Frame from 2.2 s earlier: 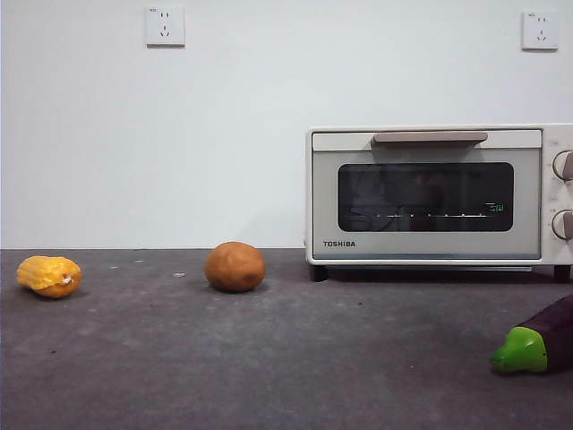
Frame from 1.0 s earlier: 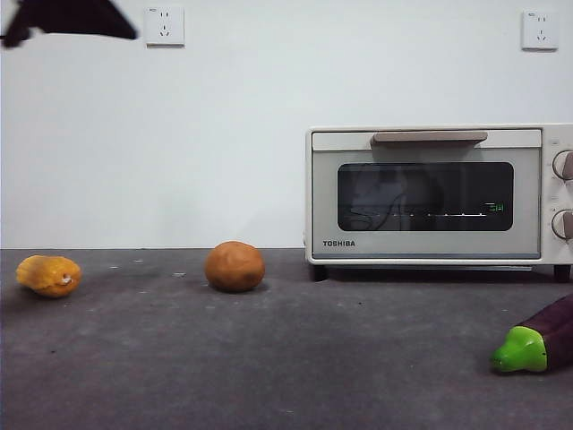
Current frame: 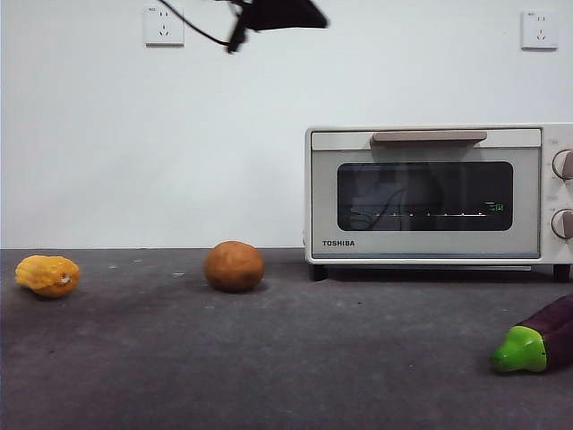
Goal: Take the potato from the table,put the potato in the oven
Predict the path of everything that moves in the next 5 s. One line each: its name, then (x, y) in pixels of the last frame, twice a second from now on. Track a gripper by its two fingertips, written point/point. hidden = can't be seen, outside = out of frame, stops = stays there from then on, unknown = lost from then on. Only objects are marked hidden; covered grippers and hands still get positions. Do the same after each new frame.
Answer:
oven door with glass window: (426, 194) (426, 194) (426, 194) (426, 194) (426, 194) (427, 194) (440, 208) (448, 239) (451, 260) (451, 267) (451, 267)
left gripper: (325, 27)/(328, 22) (381, 78)/(383, 75) (412, 88)/(416, 83) (405, 131)/(408, 127) (398, 133)/(402, 129) (404, 134)/(409, 131) (437, 177)/(443, 173) (425, 227)/(431, 225) (416, 219)/(422, 217) (432, 116)/(439, 112) outside

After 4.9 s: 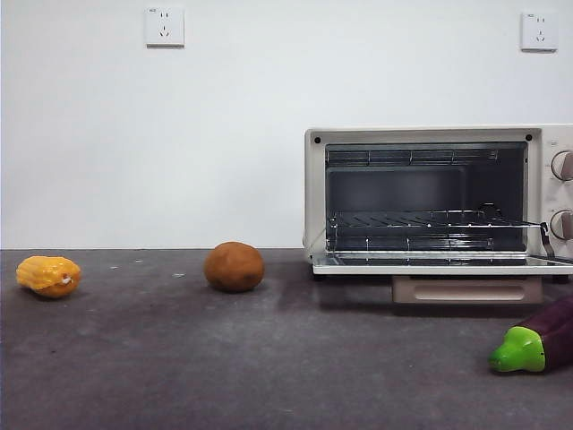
brown potato: (235, 267) (235, 267) (235, 267) (235, 267) (235, 267) (235, 267) (235, 267) (236, 267) (221, 236) (176, 86) (271, 9)
right gripper: outside outside outside (189, 58)/(220, 72) (168, 167)/(242, 174) (177, 233)/(247, 227) (195, 254)/(264, 246) (204, 272)/(271, 266) (199, 236)/(249, 238) (152, 72)/(203, 101) outside

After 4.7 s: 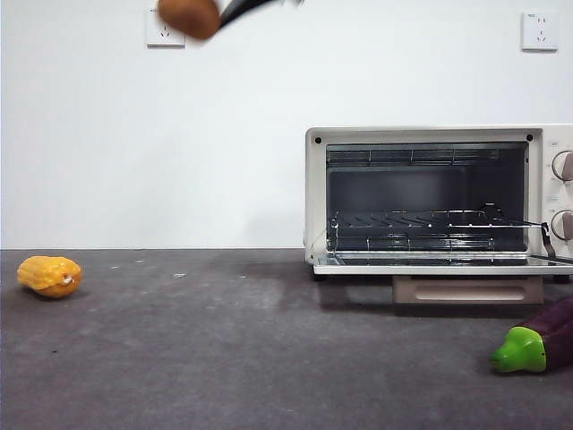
brown potato: (189, 13) (322, 7) (452, 6) (482, 153) (460, 190) (437, 187) (433, 197) stops
left gripper: outside outside outside outside outside outside outside outside (261, 151)/(267, 147) (284, 257)/(290, 254) (300, 291)/(305, 286)
right gripper: (167, 0)/(217, 29) outside outside (455, 161)/(523, 157) (435, 197)/(489, 197) (413, 192)/(464, 192) (408, 193)/(476, 200) (442, 149)/(526, 158) outside outside outside

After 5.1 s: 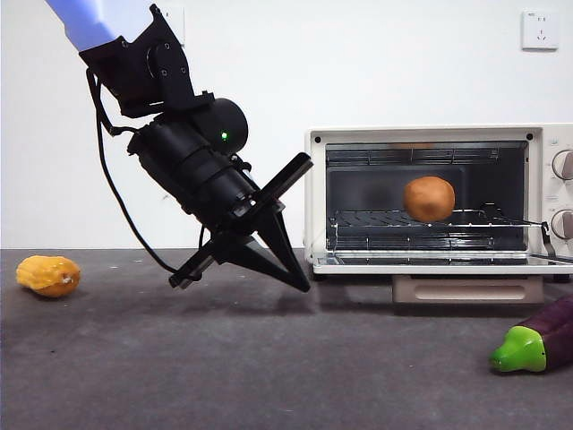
brown potato: (429, 199) (429, 199) (429, 199) (428, 194) (424, 186) (415, 190) stops
oven door with glass window: (451, 267) (451, 267) (451, 265) (451, 249) (447, 219) (431, 193) (428, 194) stops
left gripper: (304, 291)/(309, 287) (313, 283)/(316, 280) (316, 283)/(321, 280) (322, 265)/(326, 262) (323, 219)/(326, 216) (330, 152)/(333, 149) (332, 129)/(334, 127) outside outside outside outside

